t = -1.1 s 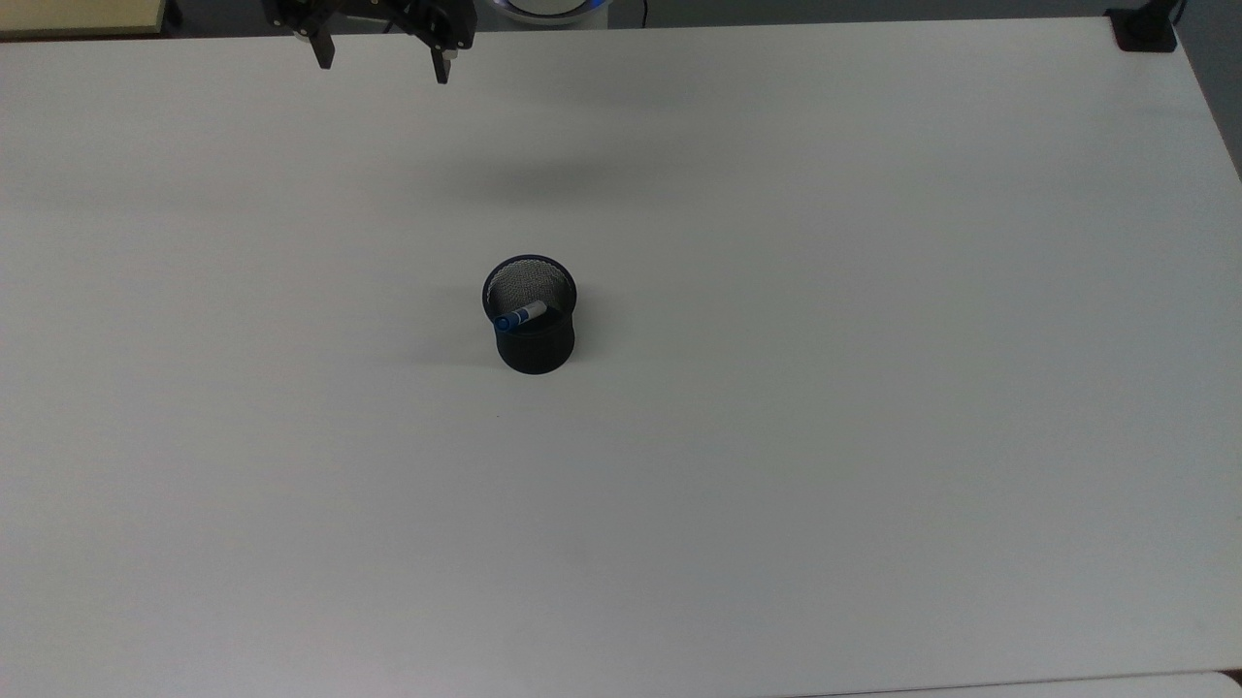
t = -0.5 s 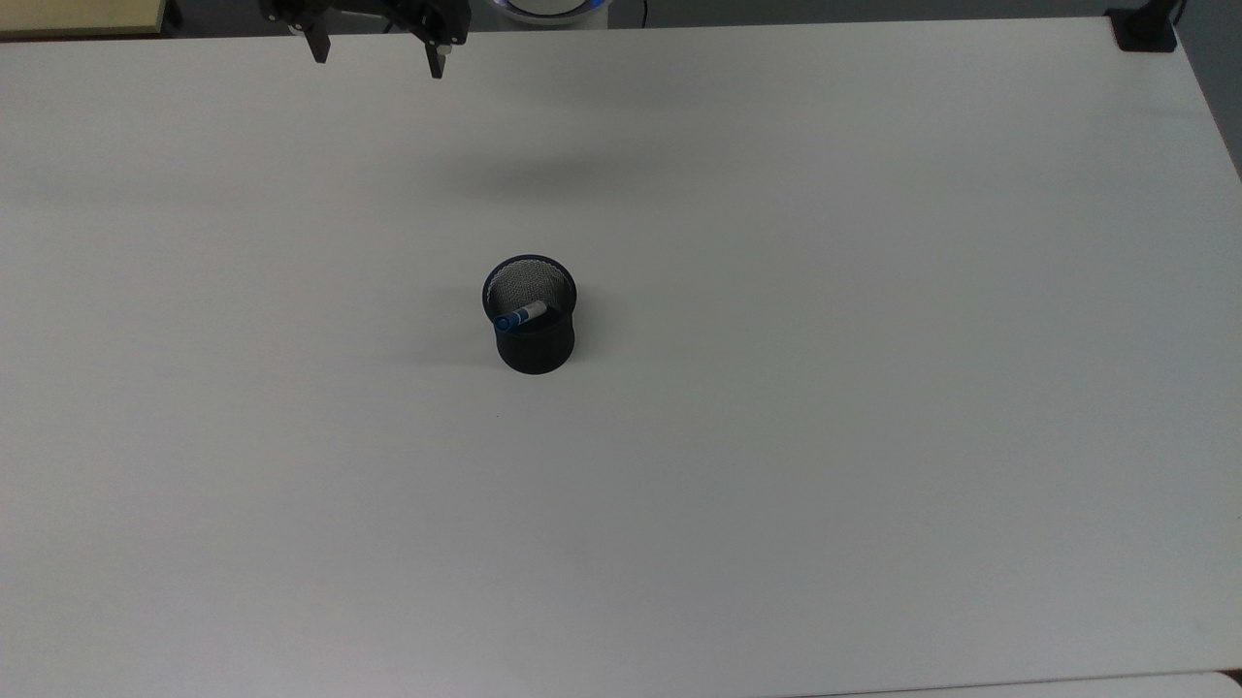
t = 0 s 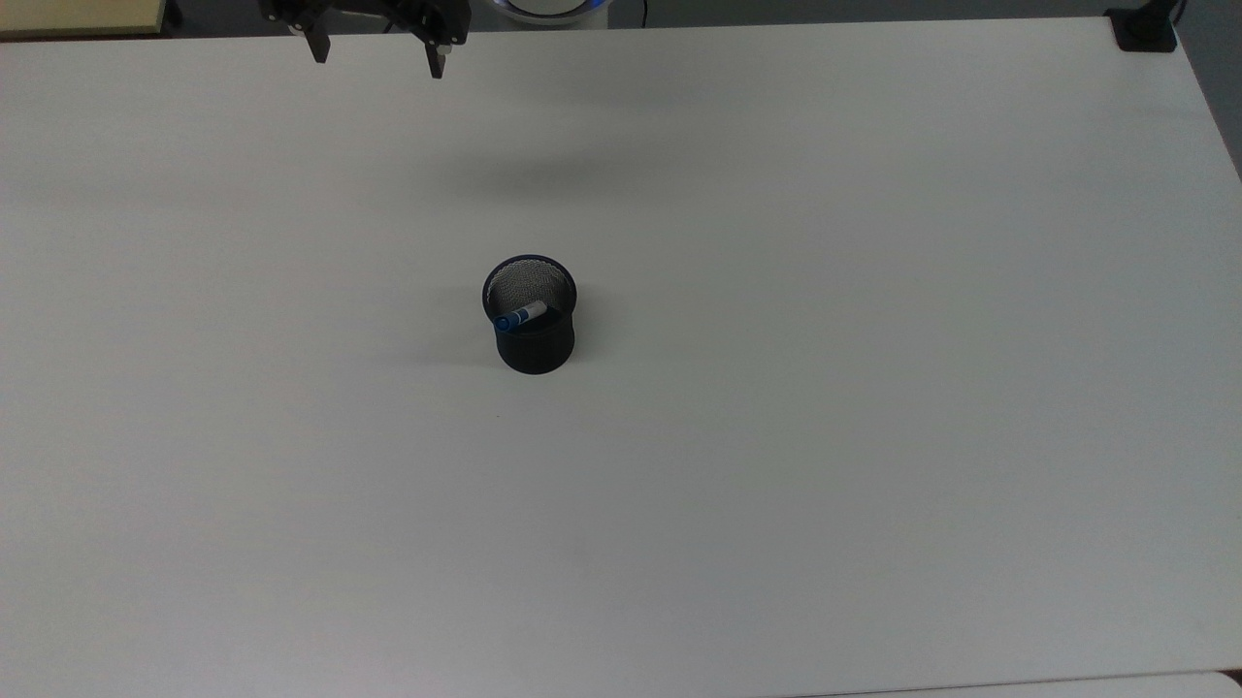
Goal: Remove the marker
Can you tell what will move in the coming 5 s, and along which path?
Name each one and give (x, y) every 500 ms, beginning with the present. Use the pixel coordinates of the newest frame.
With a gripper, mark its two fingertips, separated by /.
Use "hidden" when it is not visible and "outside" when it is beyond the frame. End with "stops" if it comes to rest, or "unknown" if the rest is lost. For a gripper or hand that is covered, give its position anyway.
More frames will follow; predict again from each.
blue-capped marker: (520, 316) (520, 316) (520, 316) (520, 316) (520, 316) (520, 316) (520, 316) (520, 316) (508, 297) (497, 259) (546, 158)
gripper: (331, 56)/(436, 70) (329, 54)/(434, 69) (323, 53)/(428, 67) (340, 79)/(445, 90) (398, 203)/(496, 221) (448, 280)/(514, 293) (478, 316)/(527, 325) (494, 323)/(525, 328) (493, 322)/(511, 325) (463, 259)/(485, 262) (540, 147)/(561, 148)

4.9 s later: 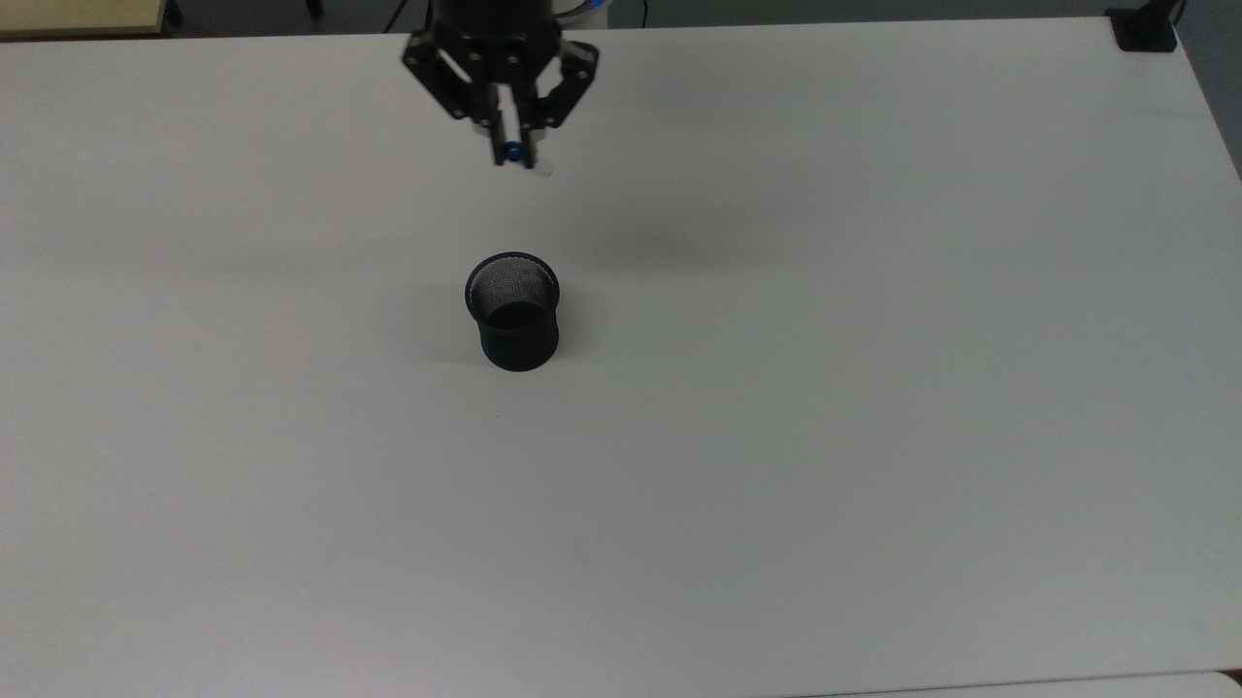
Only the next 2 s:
blue-capped marker: (528, 161) (621, 148) hidden hidden hidden
gripper: (509, 156)/(530, 158) (615, 153)/(633, 152) (662, 204)/(678, 202) (665, 226)/(687, 224) (629, 228)/(710, 223)

